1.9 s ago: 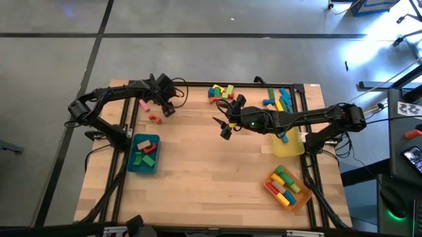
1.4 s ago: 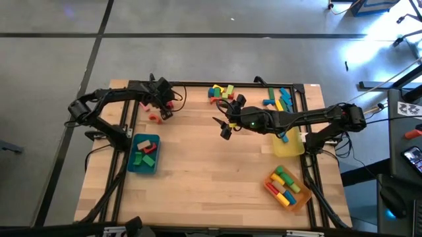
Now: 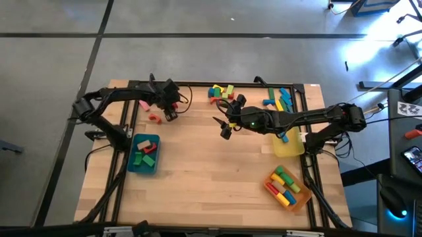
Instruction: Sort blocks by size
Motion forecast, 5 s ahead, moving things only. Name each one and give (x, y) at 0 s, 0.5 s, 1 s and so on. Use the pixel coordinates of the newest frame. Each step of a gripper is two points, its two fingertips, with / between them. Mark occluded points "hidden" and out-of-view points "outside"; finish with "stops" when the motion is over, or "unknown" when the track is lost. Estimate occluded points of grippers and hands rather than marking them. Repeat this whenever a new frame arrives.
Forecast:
red rectangular block: (172, 105) (169, 112) (160, 130) hidden hidden hidden (150, 150) stops
robot's left gripper: (170, 106)/(172, 110) (169, 113)/(171, 117) (161, 129)/(162, 134) (154, 143)/(154, 148) (146, 146)/(147, 152) (148, 146)/(149, 153) (158, 133)/(160, 141) (162, 118)/(164, 126) (180, 110)/(182, 119) (179, 103)/(181, 111) (179, 99)/(182, 108)
robot's right gripper: (213, 117)/(219, 105) (213, 117)/(219, 105) (213, 117)/(219, 105) (213, 117)/(219, 105) (213, 117)/(219, 105) (213, 117)/(219, 105) (213, 117)/(219, 105) (213, 117)/(219, 105) (213, 117)/(219, 105) (217, 109)/(225, 99) (238, 97)/(248, 90)

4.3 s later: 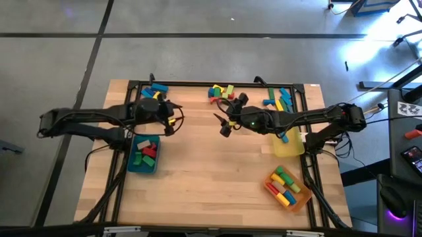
robot's left gripper: (182, 107)/(184, 116) (179, 100)/(182, 108) stops
robot's right gripper: (214, 113)/(221, 102) (229, 100)/(237, 93) (249, 97)/(259, 92) (257, 101)/(268, 97) (262, 101)/(275, 98) (263, 103)/(276, 101) stops

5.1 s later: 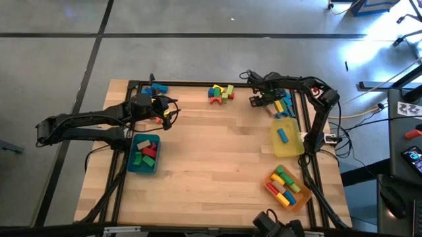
blue cylinder block: hidden hidden hidden (262, 150) (273, 170) hidden hidden hidden hidden (274, 177) (274, 177)
robot's right gripper: (262, 106)/(273, 102) (257, 104)/(268, 101) (253, 125)/(263, 120) (253, 151)/(263, 144) (270, 174)/(280, 166) (276, 180)/(285, 168) (277, 181)/(285, 170) (278, 184)/(284, 172) (276, 185)/(284, 169) (261, 168)/(269, 154) (257, 141)/(267, 128)

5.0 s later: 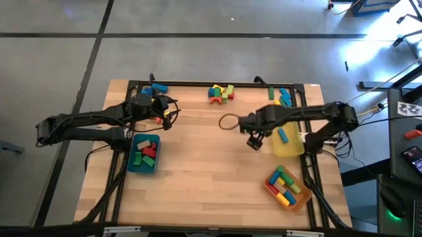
plain wooden triangular block: hidden (271, 112) (271, 112) (271, 112) (271, 112) hidden hidden (239, 121) (220, 125) (213, 129) (207, 132)
robot's left gripper: (178, 102)/(180, 110) (177, 102)/(180, 110) (177, 102)/(180, 110) (177, 102)/(180, 110) (178, 102)/(180, 110) (178, 102)/(180, 110) (178, 102)/(180, 110) (180, 106)/(182, 115) (184, 116)/(184, 125) (190, 125)/(189, 133) (196, 132)/(194, 141)
robot's right gripper: (257, 141)/(267, 128) (260, 117)/(270, 105) (267, 116)/(278, 105) (265, 117)/(277, 110) (267, 116)/(276, 111) (267, 117)/(271, 114) (258, 122)/(262, 118) (240, 126)/(243, 122) (220, 130)/(222, 125) (211, 133)/(213, 128) (206, 137)/(207, 131)

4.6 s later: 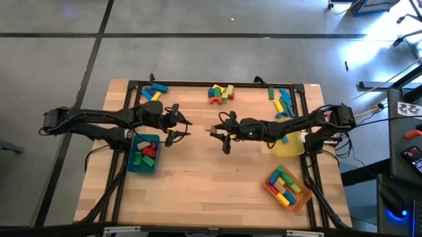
plain wooden triangular block: (212, 130) (205, 132) (199, 134) (198, 135) (197, 135) (196, 135) (194, 136) (192, 136) (180, 143) hidden hidden
robot's left gripper: (192, 125)/(191, 134) (196, 134)/(194, 142) (197, 129)/(196, 138) (198, 132)/(196, 141) (198, 131)/(196, 140) (201, 133)/(199, 142) (201, 134)/(200, 140) (198, 134)/(196, 140) (186, 140)/(185, 146) (160, 151)/(159, 156) (151, 138)/(152, 143)
robot's right gripper: (210, 133)/(212, 128) (205, 139)/(206, 133) (198, 139)/(200, 133) (197, 138)/(199, 132) (197, 138)/(198, 132) (197, 139)/(198, 133) (197, 140)/(198, 132) (202, 142)/(204, 130) (209, 139)/(211, 126) stops

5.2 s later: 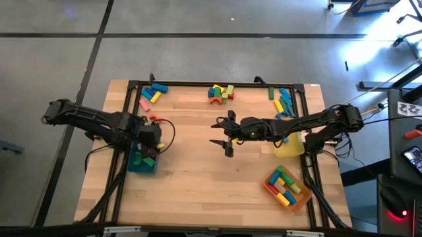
red arch block: (216, 100) (216, 100) (216, 100) (216, 100) (216, 100) (216, 100) (216, 100) (216, 100) (215, 102) (214, 113) (214, 120)
robot's left gripper: (152, 138)/(153, 143) (151, 138)/(153, 145) (155, 134)/(156, 143) (175, 126)/(175, 136) (183, 124)/(184, 134) stops
robot's right gripper: (210, 140)/(211, 127) (210, 140)/(211, 127) (210, 136)/(213, 124) (211, 127)/(216, 116) (214, 119)/(220, 109) (218, 108)/(221, 102) (217, 99)/(217, 99) (219, 98)/(220, 98) (219, 100)/(219, 99) (216, 114)/(217, 113) (212, 118)/(213, 117)

